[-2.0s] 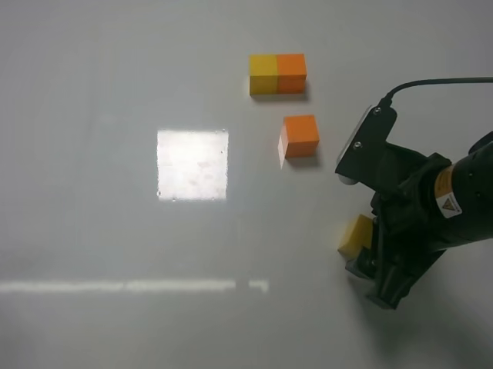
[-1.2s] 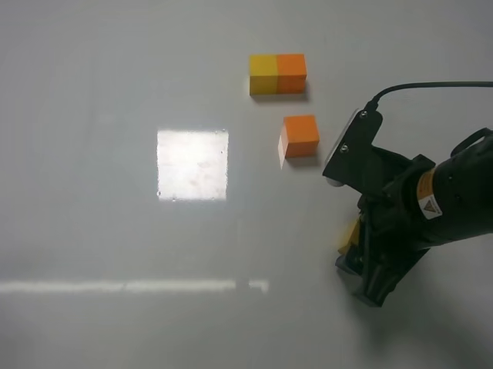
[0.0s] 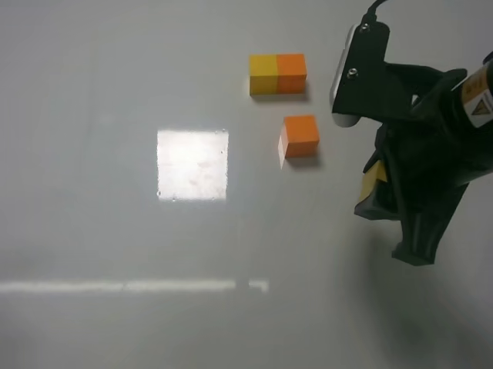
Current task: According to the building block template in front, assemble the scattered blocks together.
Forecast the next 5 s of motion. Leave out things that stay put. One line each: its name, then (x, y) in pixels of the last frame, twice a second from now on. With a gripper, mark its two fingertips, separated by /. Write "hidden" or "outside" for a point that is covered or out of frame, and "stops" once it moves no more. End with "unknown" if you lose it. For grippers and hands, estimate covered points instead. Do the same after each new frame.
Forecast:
yellow cube: (380, 185) (325, 126) (261, 126) (252, 137) (258, 138) (270, 134) (271, 138) (272, 138) (272, 138) (272, 138) (274, 143)
black robot gripper: (364, 212)/(380, 172) (312, 155)/(321, 115) (253, 152)/(258, 114) (247, 159)/(246, 122) (254, 160)/(251, 123) (266, 155)/(264, 119) (268, 160)/(266, 121) (270, 162)/(267, 120) (272, 164)/(268, 118) (283, 162)/(278, 116) (294, 170)/(289, 123)

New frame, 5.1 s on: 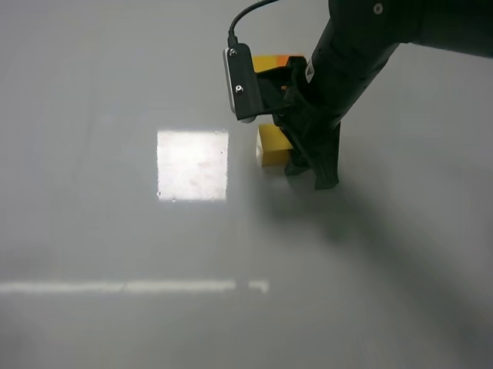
yellow cube: (274, 145) (277, 145) (273, 133) (269, 116) (272, 125) (267, 129) stops
orange cube: (305, 142) (308, 143) (304, 132) (300, 118) (303, 126) (298, 130) stops
black robot gripper: (297, 172)/(291, 125) (302, 163)/(299, 128) (297, 152)/(296, 118) (290, 140)/(293, 104) (292, 146)/(296, 111) (288, 151)/(291, 114) (287, 155)/(290, 112) (287, 158)/(290, 110) (287, 131)/(295, 83) (302, 103)/(317, 58) (423, 80)/(451, 51)

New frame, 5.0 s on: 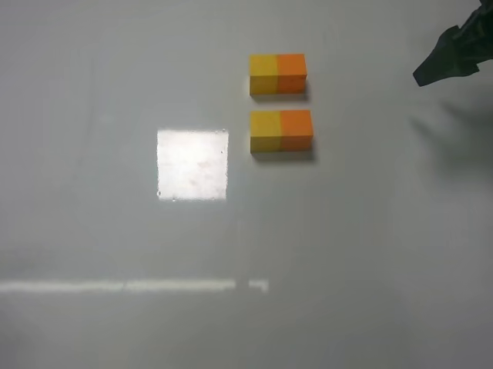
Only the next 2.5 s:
black robot gripper: (417, 80)/(447, 51) (491, 75)/(491, 50) outside outside outside outside

